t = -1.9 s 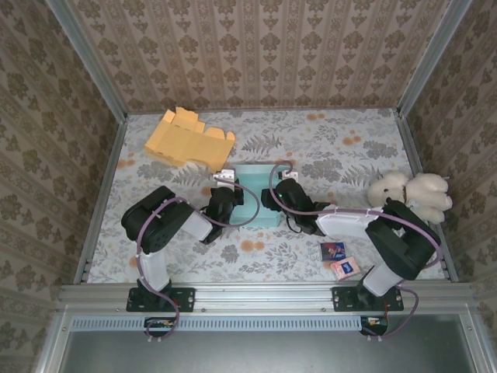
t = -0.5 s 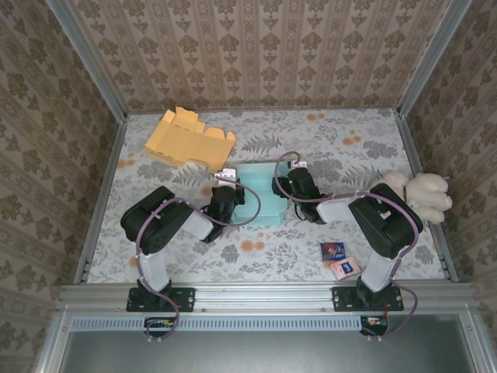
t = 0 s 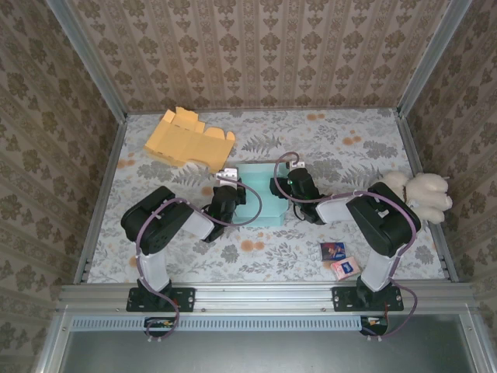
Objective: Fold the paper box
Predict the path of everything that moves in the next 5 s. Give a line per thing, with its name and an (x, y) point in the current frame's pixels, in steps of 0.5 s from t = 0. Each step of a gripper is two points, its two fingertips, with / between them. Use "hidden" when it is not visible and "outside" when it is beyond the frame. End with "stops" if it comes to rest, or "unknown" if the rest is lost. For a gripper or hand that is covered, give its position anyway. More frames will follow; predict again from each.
robot's right gripper: (275, 179)/(288, 179) (272, 182)/(285, 181) (265, 190)/(278, 188) (264, 189)/(277, 187) (266, 188)/(280, 187) (277, 188)/(291, 185) (302, 181)/(317, 181) (297, 186)/(311, 185) (289, 183)/(302, 181) (284, 184)/(292, 182) (282, 185)/(288, 183)

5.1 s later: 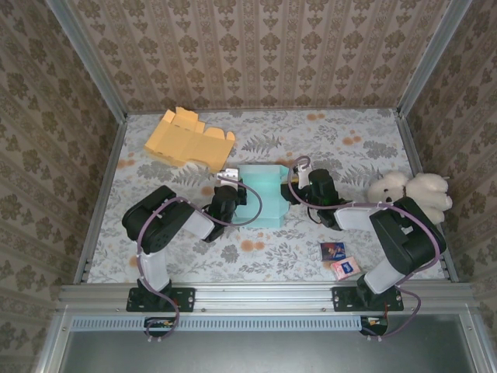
light teal paper box: (260, 196) (252, 194) (248, 201) (248, 204) (246, 204) (248, 204) (253, 203) (257, 202) (262, 203) (267, 205) (268, 205)
robot's left gripper: (237, 178)/(237, 178) (229, 176)/(229, 176) (228, 181)/(228, 181) (232, 182)/(232, 182) (232, 181)/(232, 181) (232, 181)/(232, 181) (233, 185)/(233, 185) (233, 186)/(233, 186) (236, 189)/(236, 189) (240, 193)/(240, 193) (237, 194)/(237, 194)
robot's right gripper: (282, 185)/(288, 183) (289, 188)/(300, 185) (282, 194)/(293, 189) (275, 199)/(284, 193) (272, 198)/(280, 192) (267, 196)/(275, 191) (270, 191)/(278, 187) (273, 186)/(279, 184) (281, 182)/(285, 181) (287, 183)/(291, 183) (281, 186)/(291, 185)

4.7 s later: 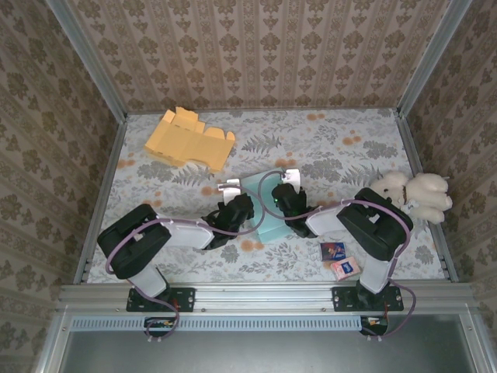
robot's left gripper: (241, 194)/(241, 194) (235, 193)/(235, 193) (235, 193)/(236, 193) (237, 192)/(237, 192) (237, 191)/(237, 191) (239, 189)/(239, 189) (246, 190)/(246, 190) (246, 188)/(247, 188) (243, 187)/(248, 189) (243, 190)/(251, 194) (223, 181)/(235, 182)
robot's right gripper: (286, 184)/(291, 183) (280, 187)/(291, 186) (279, 187)/(288, 185) (282, 185)/(286, 185) (282, 191)/(293, 189) (291, 187)/(305, 186) (288, 190)/(301, 189) stops

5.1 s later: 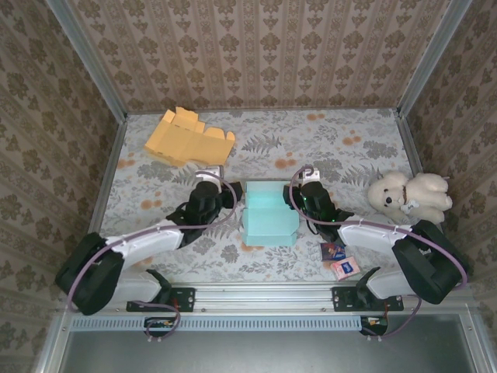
light teal paper box: (270, 214) (270, 214) (269, 214) (269, 214) (269, 214) (269, 214) (272, 199) (279, 182) (275, 179) (272, 176) (269, 173)
robot's left gripper: (226, 183)/(238, 183) (246, 186)/(253, 186) (247, 185)/(252, 185) (228, 177)/(236, 177) (198, 202)/(206, 201) (190, 208)/(200, 206) (189, 208)/(199, 207) (200, 211)/(212, 210) (212, 204)/(225, 203) (209, 197)/(232, 192) (219, 181)/(240, 176)
robot's right gripper: (288, 186)/(300, 185) (288, 186)/(299, 186) (288, 187)/(299, 186) (290, 182)/(303, 180) (263, 191)/(271, 174) (259, 194)/(259, 176) (269, 174)/(274, 161) (280, 166)/(287, 159) (283, 164)/(289, 161) (282, 162)/(289, 164) (284, 168)/(290, 171)

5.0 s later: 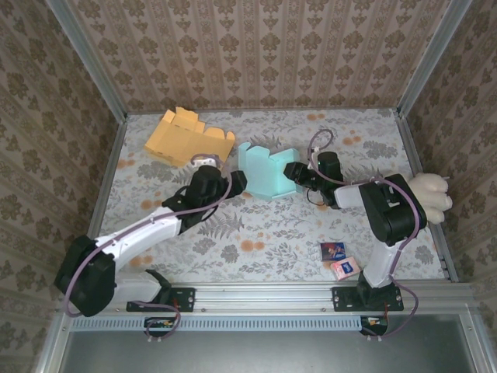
light teal paper box: (269, 173) (267, 167) (267, 162) (267, 186) (261, 204) (261, 203) (263, 204) (264, 208) (264, 210) (262, 209) (260, 207)
robot's left gripper: (219, 182)/(240, 176) (245, 174)/(245, 174) (249, 160)/(250, 160) (253, 168)/(253, 168) (249, 182)/(249, 182) (248, 189)/(248, 189) (250, 187)/(250, 187) (251, 189)/(251, 189) (251, 192)/(251, 192) (250, 189)/(251, 193) (192, 156)/(222, 168)
robot's right gripper: (284, 168)/(290, 171) (282, 167)/(290, 170) (287, 161)/(305, 165) (310, 159)/(336, 157) (293, 182)/(305, 169) (285, 183)/(289, 169) (284, 189)/(287, 174) (278, 193)/(279, 182) (278, 193)/(278, 188) stops

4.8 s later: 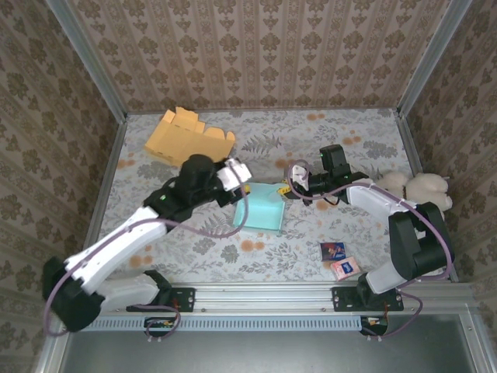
robot's left gripper: (237, 167)/(247, 185) (179, 169)/(202, 157) (204, 179)/(220, 161) (224, 188)/(240, 172) (234, 187)/(246, 176) (234, 191)/(245, 181) (235, 195)/(245, 187) (233, 196)/(243, 188) (231, 197)/(242, 189) (229, 200)/(240, 192) (224, 205)/(241, 195)
robot's right gripper: (278, 191)/(278, 190) (278, 192)/(278, 192) (279, 193)/(279, 192) (279, 192)/(279, 192) (278, 193)/(278, 193) (278, 200)/(278, 193) (283, 210)/(287, 192) (296, 192)/(308, 177) (298, 168)/(318, 165) (277, 193)/(296, 190) (273, 201)/(293, 198)

